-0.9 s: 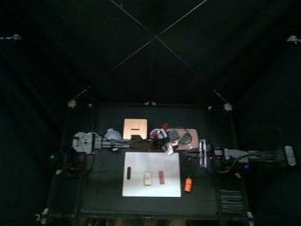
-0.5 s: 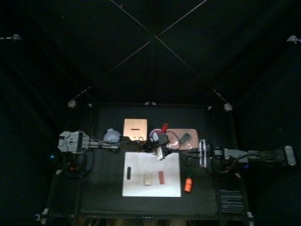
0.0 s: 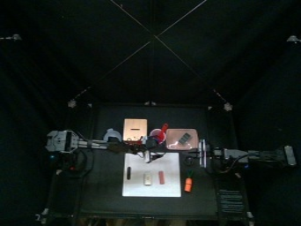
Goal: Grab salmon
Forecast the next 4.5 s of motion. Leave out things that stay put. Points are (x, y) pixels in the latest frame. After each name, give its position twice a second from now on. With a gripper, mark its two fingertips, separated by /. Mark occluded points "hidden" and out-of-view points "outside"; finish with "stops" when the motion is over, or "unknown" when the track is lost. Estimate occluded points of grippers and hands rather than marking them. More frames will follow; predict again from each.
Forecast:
left gripper: (164, 156)/(164, 155) (157, 152)/(156, 151) (154, 154)/(154, 153) (153, 155)/(153, 153) (152, 155)/(151, 154) (149, 155)/(149, 154) (148, 156)/(147, 154) (147, 155)/(146, 154) stops
right gripper: (182, 154)/(182, 152) (180, 154)/(180, 152) (176, 157)/(176, 155) (172, 165)/(173, 157) (166, 173)/(169, 165) (163, 176)/(169, 168) (160, 174)/(168, 169) (159, 173)/(168, 170) (158, 176)/(168, 174) (157, 179)/(168, 177)

